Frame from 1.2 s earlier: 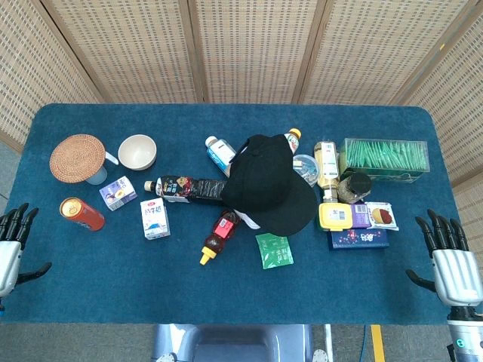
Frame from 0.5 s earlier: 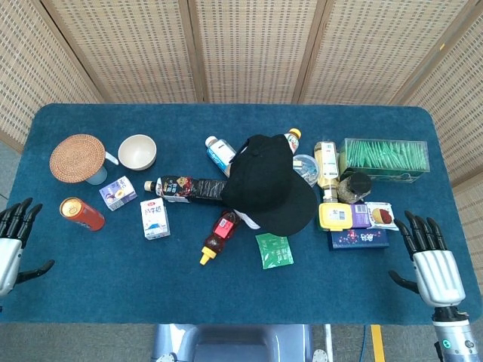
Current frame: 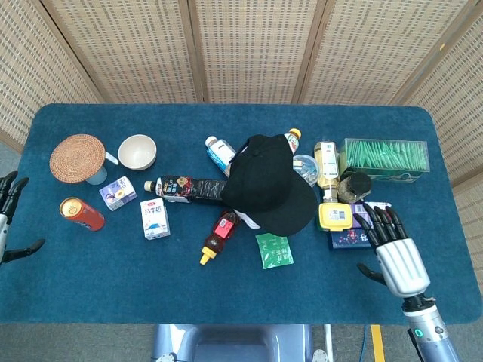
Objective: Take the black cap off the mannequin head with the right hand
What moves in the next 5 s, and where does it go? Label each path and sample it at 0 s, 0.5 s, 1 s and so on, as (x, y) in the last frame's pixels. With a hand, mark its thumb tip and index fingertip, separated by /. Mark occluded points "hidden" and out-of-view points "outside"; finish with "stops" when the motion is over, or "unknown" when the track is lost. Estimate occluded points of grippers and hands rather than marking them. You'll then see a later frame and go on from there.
black baseball cap: (269, 186) (269, 186) (269, 186) (268, 184) (267, 173) (279, 142) (314, 136) (324, 162) (325, 173) stops
left robot hand: (44, 241)/(28, 178) (50, 234)/(35, 170) (46, 236)/(29, 171) (41, 238)/(22, 174) (39, 237)/(21, 174) (35, 237)/(15, 172) (33, 236)/(12, 171) (37, 237)/(17, 172) (37, 239)/(17, 175) (36, 247)/(15, 187) (35, 260)/(14, 205)
right robot hand: (358, 265)/(354, 214) (310, 256)/(297, 215) (295, 242)/(283, 213) (288, 230)/(279, 213) (284, 222)/(275, 209) (290, 196)/(281, 182) (313, 183)/(306, 172) (322, 198)/(312, 182) (340, 210)/(325, 177) (379, 234)/(367, 191) (398, 265)/(392, 216)

